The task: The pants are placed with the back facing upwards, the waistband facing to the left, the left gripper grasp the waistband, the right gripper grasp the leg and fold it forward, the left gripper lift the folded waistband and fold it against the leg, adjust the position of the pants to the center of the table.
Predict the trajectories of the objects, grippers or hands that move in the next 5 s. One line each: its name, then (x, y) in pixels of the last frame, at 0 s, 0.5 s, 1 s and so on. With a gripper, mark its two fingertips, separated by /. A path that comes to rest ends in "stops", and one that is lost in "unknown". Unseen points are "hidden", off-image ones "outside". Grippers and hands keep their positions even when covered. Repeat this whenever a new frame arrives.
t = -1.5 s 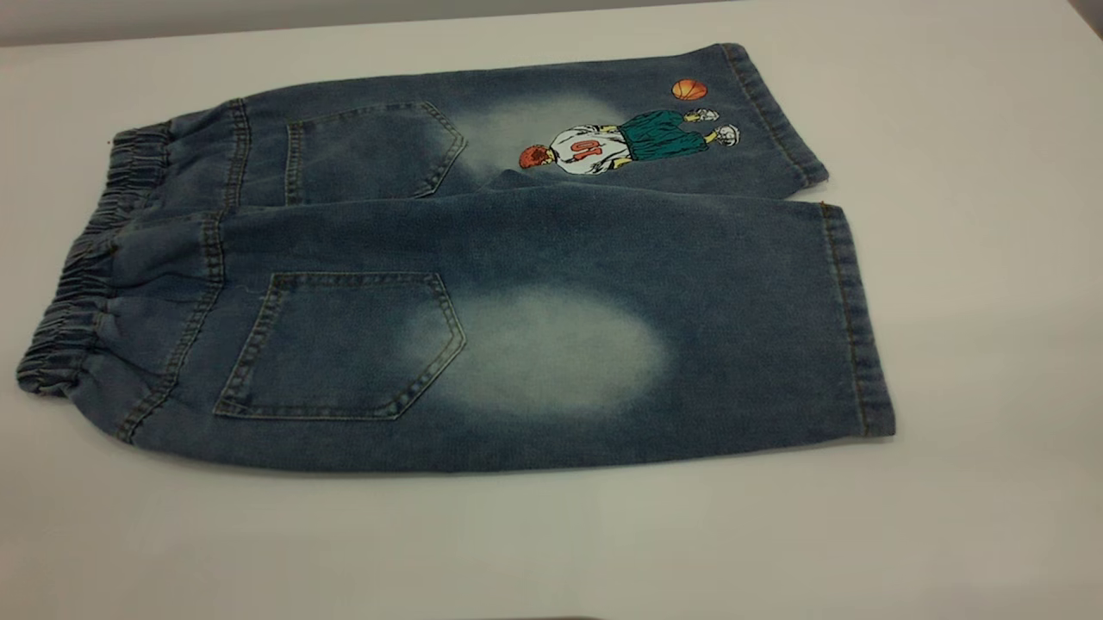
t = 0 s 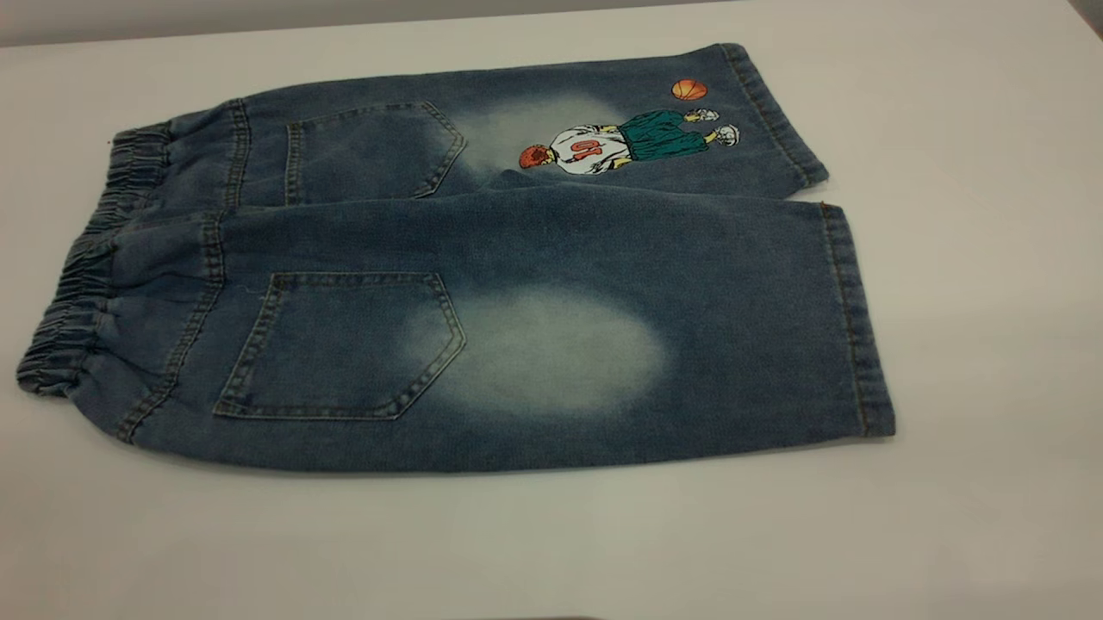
left gripper: outside outside outside outside outside (28, 241)/(0, 248) (20, 284)/(0, 291) (34, 348)/(0, 358) (80, 381)/(1, 395) (81, 379)/(17, 390) (72, 364)/(55, 368)

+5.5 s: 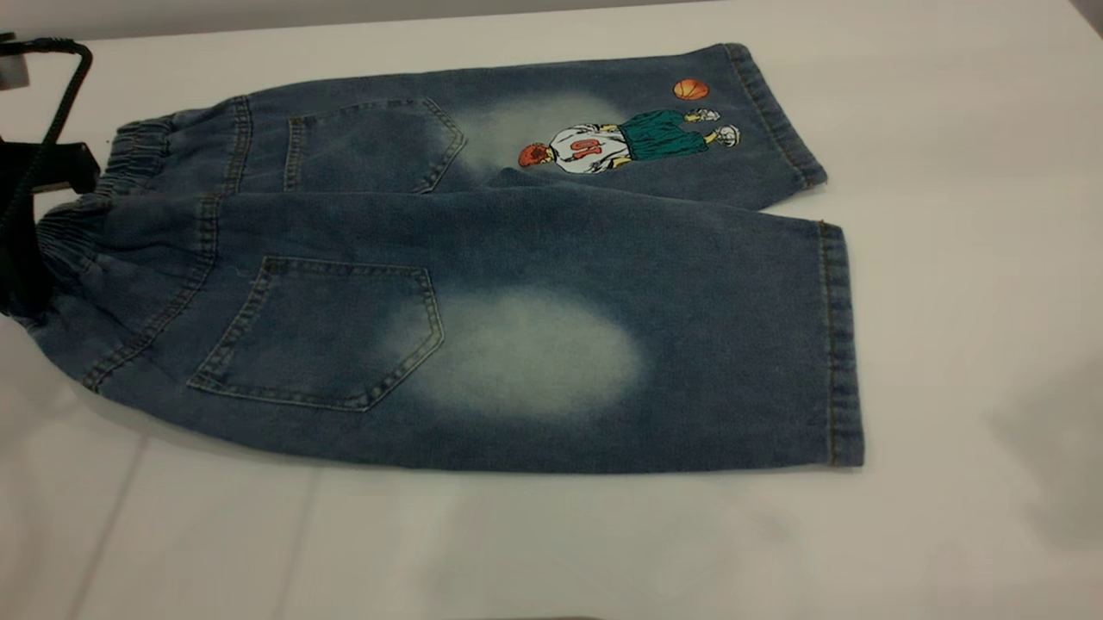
blue denim pants: (460, 267) (460, 267) (459, 267) (459, 267) (458, 266) (458, 264) (458, 262) (458, 258) (458, 243) (449, 226) (455, 186)
left gripper: (41, 312)/(28, 317) (40, 306)/(26, 312) (42, 303)/(28, 308) (44, 300)/(30, 305) (46, 296)/(32, 301) (48, 293)/(34, 298) (50, 289)/(36, 294) (52, 289)/(38, 294) (59, 287)/(45, 292) (84, 248)/(70, 254) (110, 166)/(97, 172)
right gripper: outside outside outside outside (785, 458)/(725, 373) (782, 470)/(722, 397) (781, 479)/(722, 419) (803, 464)/(738, 419) (821, 428)/(750, 409) (758, 273)/(703, 250) (786, 169)/(760, 153)

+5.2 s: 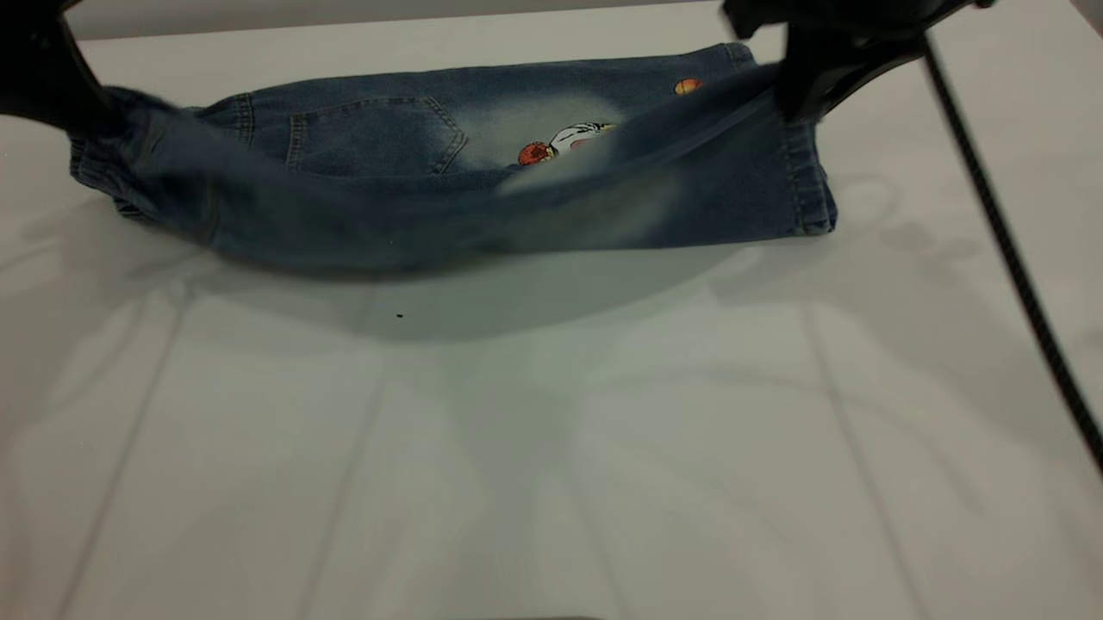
blue denim pants: (458, 167) (460, 134) (446, 116) (438, 105) (442, 103) (446, 109) (449, 117) stops
left gripper: (122, 126)/(110, 133) (172, 51)/(158, 61) (154, 27)/(68, 76) (147, 27)/(27, 98) (159, 45)/(55, 117) (170, 43)/(69, 118) (173, 36)/(59, 95) (158, 17)/(44, 29) (85, 15)/(7, 25) (99, 52)/(17, 54) (136, 91)/(61, 96)
right gripper: (800, 119)/(788, 107) (805, 45)/(791, 37) (768, 16)/(752, 13) (755, 16)/(738, 11) (774, 33)/(757, 21) (803, 21)/(771, 14) (824, 14)/(772, 15) outside outside outside outside

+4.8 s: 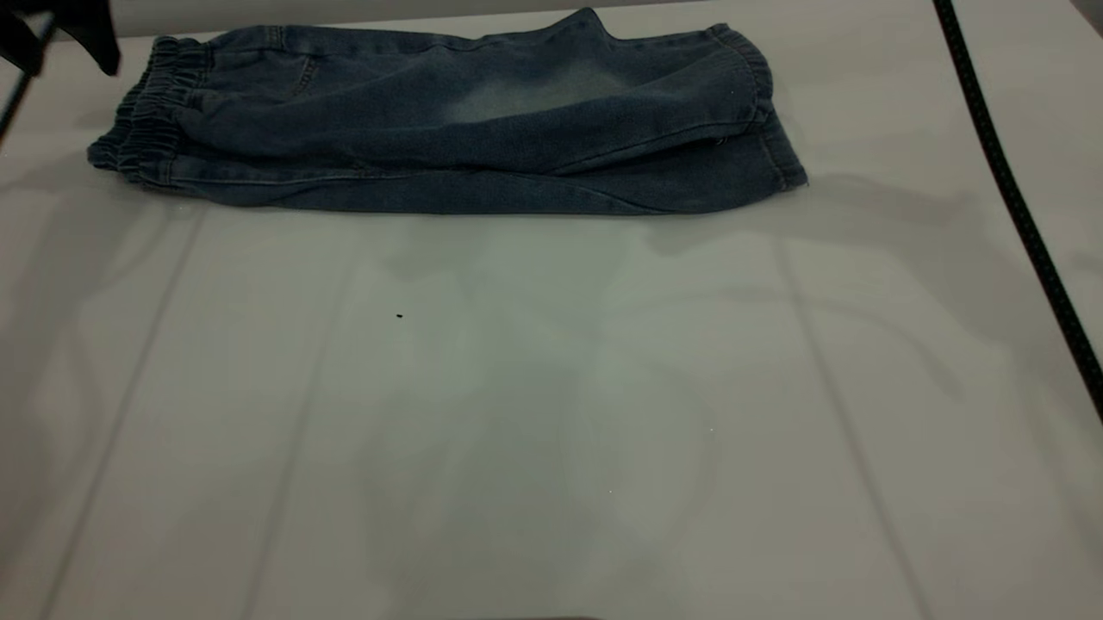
blue denim pants: (452, 121) (452, 121) (460, 121) (462, 121) (449, 128) (428, 141) (470, 146) (525, 151) (537, 154) (547, 157) (551, 168)
left gripper: (114, 72)/(34, 72) (168, 119)/(101, 130) (185, 121)/(132, 128) (186, 117)/(167, 122) (176, 110)/(162, 117) outside outside outside outside (582, 7)/(562, 7) (590, 38)/(524, 26)
right gripper: outside outside outside outside (590, 107)/(525, 99) (566, 195)/(494, 186) (549, 52)/(482, 37) outside outside outside outside

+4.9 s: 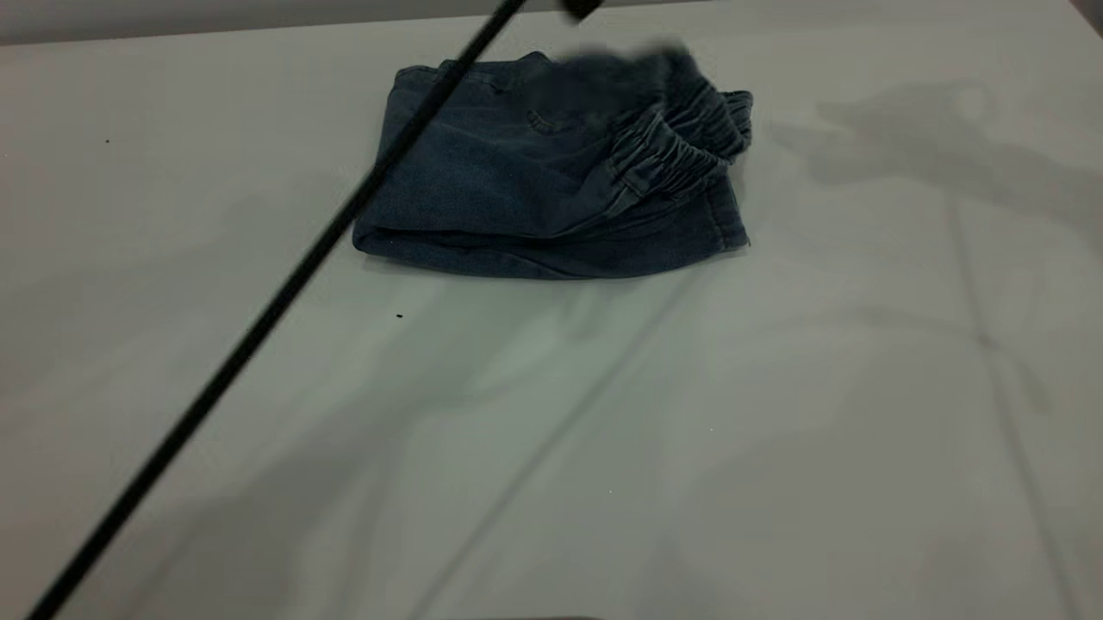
blue denim pants: (551, 167) (551, 170) (577, 165) (577, 165) (565, 176) (549, 190) (538, 200) stops
left gripper: (579, 17)/(507, 0) (649, 146)/(613, 164) (674, 157)/(636, 179) (576, 148)/(499, 143) (536, 129)/(454, 112) (511, 106)/(432, 82) (491, 90)/(415, 59) outside outside outside outside

